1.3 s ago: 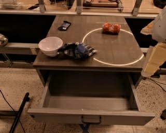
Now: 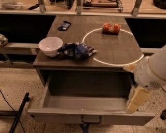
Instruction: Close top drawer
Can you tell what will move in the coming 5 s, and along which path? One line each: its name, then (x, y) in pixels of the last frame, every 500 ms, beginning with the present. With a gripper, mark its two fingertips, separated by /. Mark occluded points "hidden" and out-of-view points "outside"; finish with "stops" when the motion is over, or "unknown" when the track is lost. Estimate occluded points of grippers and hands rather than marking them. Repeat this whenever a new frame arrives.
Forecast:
gray top drawer with black handle: (91, 97) (91, 97) (91, 97) (91, 97) (91, 97) (91, 97) (91, 97) (91, 97) (91, 95) (91, 91) (91, 88)
robot gripper with yellow fingers: (124, 68)/(129, 111) (119, 86)/(122, 110) (114, 104)/(115, 108) (116, 108)/(117, 112) (117, 112)/(119, 116) (117, 121)/(118, 126) (114, 126)/(115, 130) (109, 128)/(110, 132) (106, 126)/(107, 130) (104, 123)/(105, 126) (102, 119)/(103, 122)

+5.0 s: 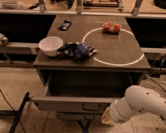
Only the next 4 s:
gray top drawer with black handle: (91, 88) (90, 85) (91, 81) (90, 79) (90, 78) (90, 76) stops
robot gripper with yellow fingers: (102, 119)/(103, 122) (98, 112)/(98, 115) (95, 107)/(95, 110) (94, 103)/(95, 106) (96, 101)/(96, 104) (98, 99)/(99, 102) (100, 98)/(101, 101) (104, 102)/(105, 105) (110, 108)/(112, 111)

